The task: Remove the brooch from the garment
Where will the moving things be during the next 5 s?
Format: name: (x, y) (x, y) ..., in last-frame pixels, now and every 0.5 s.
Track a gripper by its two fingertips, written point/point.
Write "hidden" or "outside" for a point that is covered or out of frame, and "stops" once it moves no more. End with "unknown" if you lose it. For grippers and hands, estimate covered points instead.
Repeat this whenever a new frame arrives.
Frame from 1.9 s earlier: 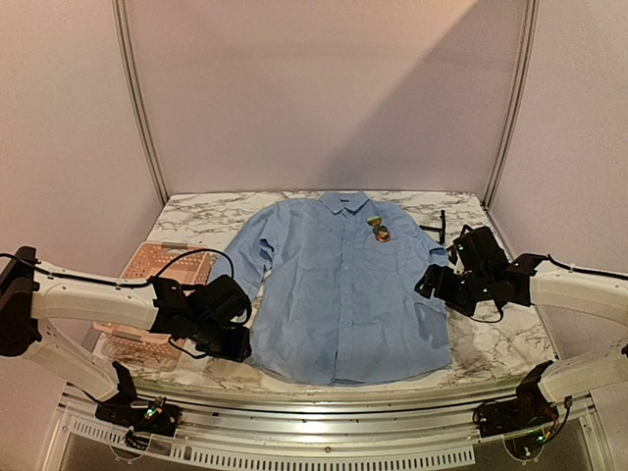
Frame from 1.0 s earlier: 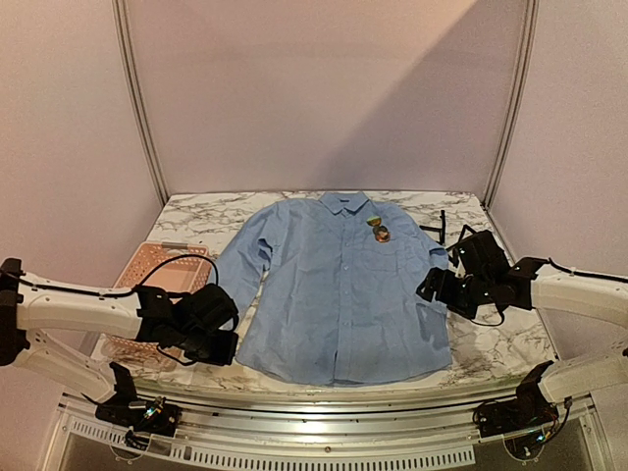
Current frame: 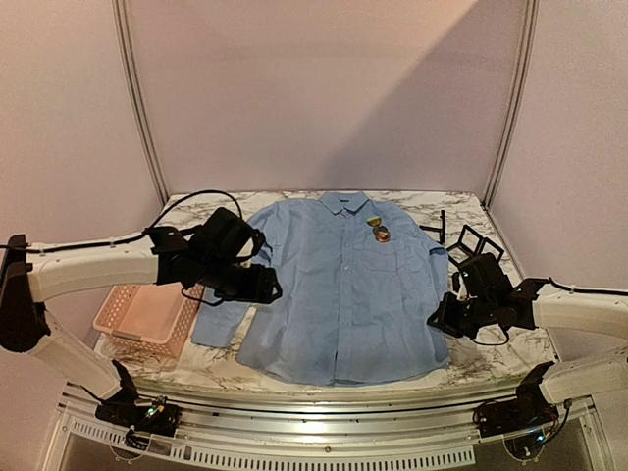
blue button-up shirt: (332, 290) (332, 296) (332, 298) (330, 300) (326, 304) (326, 313) stops
round orange brooch with white back: (383, 235) (388, 242) (389, 244) (383, 246) (371, 249) (369, 254) (369, 254) (369, 254) hidden hidden hidden
round green and yellow brooch: (374, 221) (380, 227) (380, 227) (374, 229) (362, 232) (359, 236) stops
round dark brooch: (380, 230) (385, 236) (386, 238) (380, 240) (368, 243) (366, 248) (366, 248) (366, 248) hidden hidden hidden
robot's left gripper: (253, 292)/(280, 293) (276, 237)/(306, 236) (248, 233)/(279, 233) (264, 243)/(264, 243) (236, 244)/(236, 244) (226, 266)/(243, 264) (242, 235)/(275, 233) (232, 208)/(267, 204) (205, 211)/(241, 216) (196, 220)/(232, 227) (198, 222)/(234, 229)
robot's right gripper: (428, 321)/(433, 324) (431, 336)/(432, 337) (434, 338)/(435, 339) (434, 338)/(434, 338) (436, 335)/(437, 335) (437, 341)/(448, 346) (420, 280)/(447, 292) (376, 249)/(404, 252) (359, 275)/(377, 274) (358, 287)/(367, 286) (362, 287)/(362, 287)

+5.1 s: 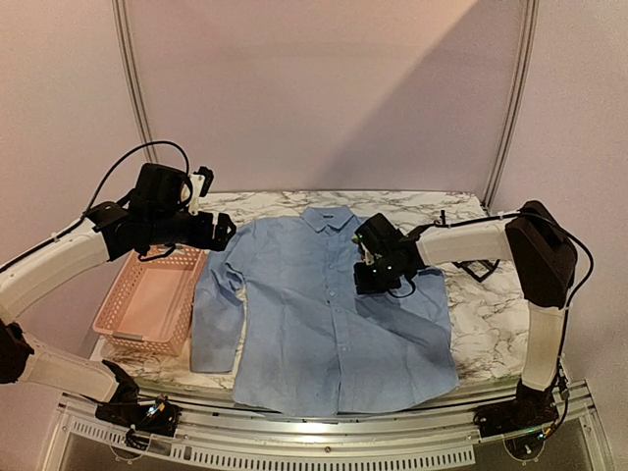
blue button-up shirt: (326, 313) (322, 328) (322, 329) (322, 329) (322, 329) (322, 329) (322, 329) (321, 329) stops
round orange brooch with white back: hidden hidden (374, 276) (374, 276) hidden hidden hidden (362, 281) (359, 281) (354, 281) (352, 287)
round green and yellow brooch: (359, 238) hidden hidden hidden hidden hidden hidden (359, 259) (357, 262) stops
robot's left gripper: (198, 223)/(234, 230) (201, 223)/(237, 229) (221, 192)/(256, 194) (220, 205)/(255, 209) (220, 205)/(256, 210) (221, 208)/(256, 213) (221, 208)/(256, 213) (233, 212)/(266, 218) (276, 248)/(304, 257) (298, 275)/(324, 280) (300, 271)/(327, 273)
robot's right gripper: (362, 289)/(362, 289) (359, 308)/(361, 308) (356, 269)/(384, 268) (362, 273)/(383, 272) (365, 275)/(383, 273) (367, 273)/(385, 272) (367, 274)/(383, 273) (360, 277)/(374, 277) (352, 280)/(362, 280) (348, 278)/(356, 279) (353, 286)/(370, 287)

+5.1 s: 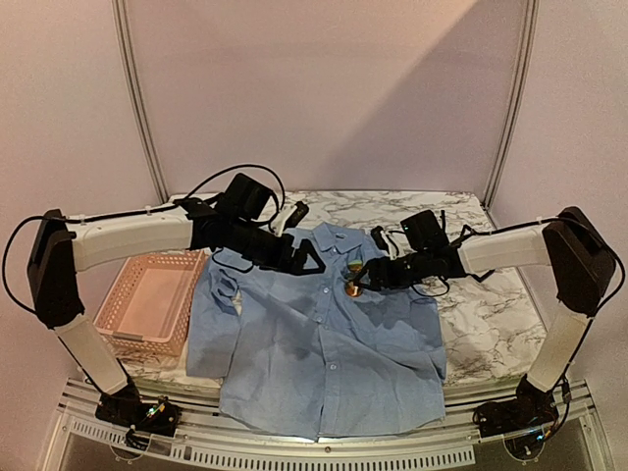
round orange brooch with white back: (353, 288) hidden hidden hidden hidden hidden hidden hidden (358, 305) stops
round dark brooch: (349, 275) hidden hidden hidden hidden (366, 273) hidden hidden hidden hidden hidden
robot's left gripper: (297, 266)/(324, 269) (289, 256)/(317, 261) (287, 256)/(316, 261) (287, 256)/(316, 260) (287, 256)/(316, 260) (290, 257)/(317, 263) (312, 269)/(334, 277) (324, 280)/(343, 287) (336, 283)/(344, 289) (347, 288)/(352, 291) (349, 295)/(353, 297)
robot's right gripper: (354, 283)/(373, 283) (345, 283)/(361, 280) (344, 286)/(360, 282) (353, 286)/(364, 284) (362, 279)/(364, 279) (373, 278)/(375, 278) (357, 282)/(358, 282) (355, 288)/(356, 288) (354, 301)/(355, 300) stops

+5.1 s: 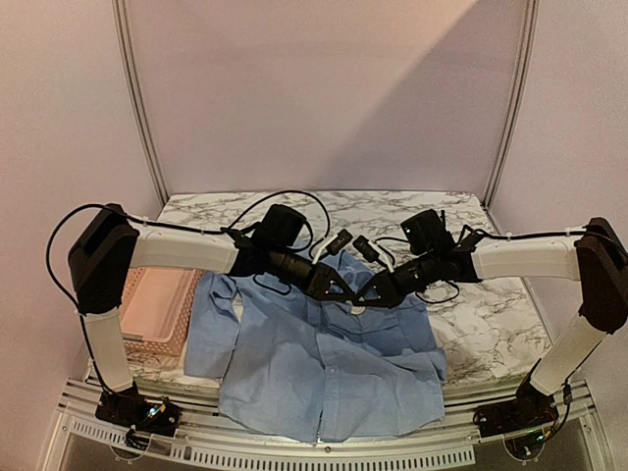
round orange brooch with white back: (358, 307) (357, 309) (355, 311) (355, 311) (354, 310) (356, 301) (357, 291) (354, 293) stops
robot's left gripper: (350, 295)/(353, 297) (352, 299)/(352, 299) (353, 309)/(353, 309) (352, 309)/(352, 309) (352, 308)/(352, 308) (349, 303)/(351, 304) (340, 282)/(349, 291) (341, 284)/(350, 294) (344, 288)/(349, 294) (347, 297)/(351, 300) (349, 300)/(350, 301)
robot's right gripper: (353, 303)/(353, 302) (355, 307)/(355, 307) (360, 306)/(371, 298) (357, 313)/(368, 308) (349, 320)/(356, 318) (354, 314)/(356, 313) (362, 296)/(364, 296) (357, 305)/(357, 305) stops

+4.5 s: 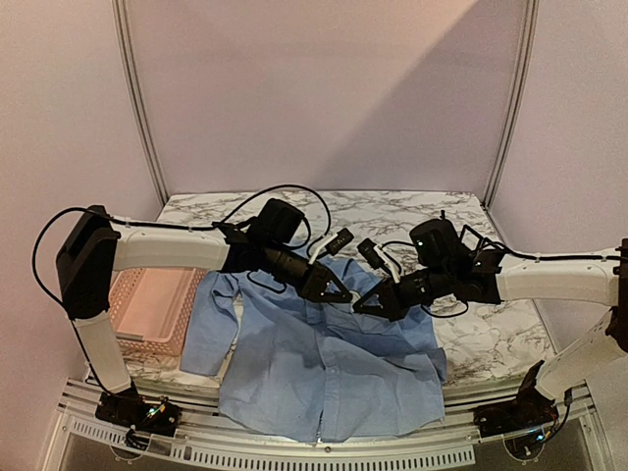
round orange brooch with white back: (353, 298) (355, 297) (360, 292) (361, 289) (361, 286) (361, 284) stops
robot's left gripper: (348, 297)/(351, 300) (350, 300)/(350, 301) (353, 293)/(353, 293) (354, 288)/(354, 288) (353, 286)/(353, 286) stops
robot's right gripper: (355, 308)/(355, 308) (356, 307)/(358, 305) (364, 300)/(374, 293) (367, 291)/(373, 289) (367, 291)/(372, 291) (371, 292)/(376, 292) (360, 290)/(364, 290) (358, 290)/(361, 290) stops

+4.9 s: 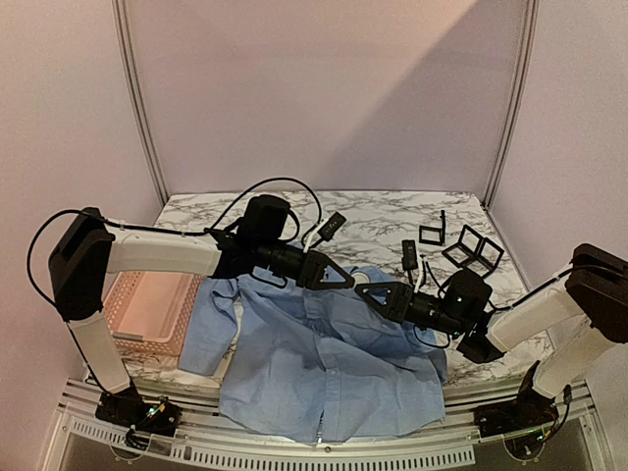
robot's left gripper: (352, 283)/(352, 283) (352, 283)/(352, 283) (352, 282)/(352, 282) (351, 282)/(352, 282) (350, 286)/(350, 287) (350, 290)/(350, 290) (351, 294)/(351, 295) (352, 297)/(352, 298) (351, 288)/(351, 288) (351, 281)/(352, 281) (351, 281)/(351, 281)
robot's right gripper: (356, 289)/(358, 289) (356, 289)/(357, 289) (356, 286)/(357, 287) (356, 285)/(356, 286) (355, 288)/(355, 288) (355, 290)/(355, 291) (358, 282)/(360, 284) (366, 279)/(372, 279) (360, 285)/(365, 286) stops

